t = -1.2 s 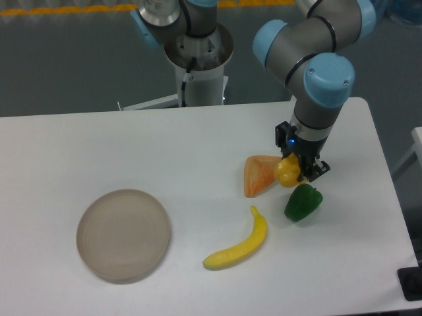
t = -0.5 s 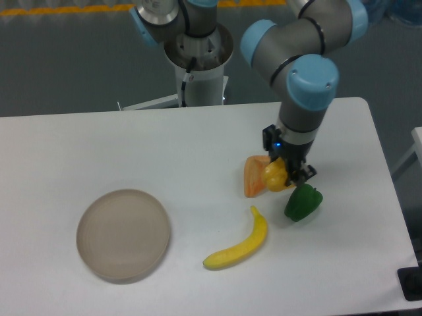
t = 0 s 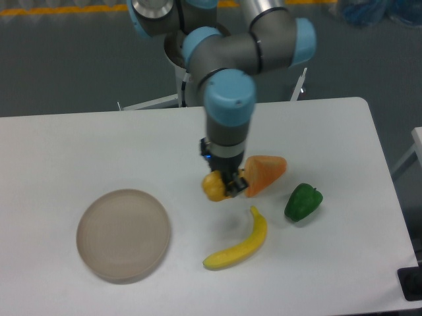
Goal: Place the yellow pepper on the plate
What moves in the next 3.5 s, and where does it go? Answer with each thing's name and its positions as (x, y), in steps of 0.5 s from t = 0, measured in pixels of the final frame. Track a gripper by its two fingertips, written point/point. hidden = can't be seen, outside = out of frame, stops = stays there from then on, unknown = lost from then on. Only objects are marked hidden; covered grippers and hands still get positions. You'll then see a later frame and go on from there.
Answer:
yellow bell pepper: (221, 186) (165, 202) (132, 217) (123, 226) (121, 230) stops
gripper: (222, 186)/(218, 181) (160, 204)/(156, 198) (133, 215)/(130, 209) (127, 236)/(115, 214) (128, 237)/(111, 208) (206, 225)/(182, 198) (280, 196)/(253, 170) (294, 191)/(268, 163)

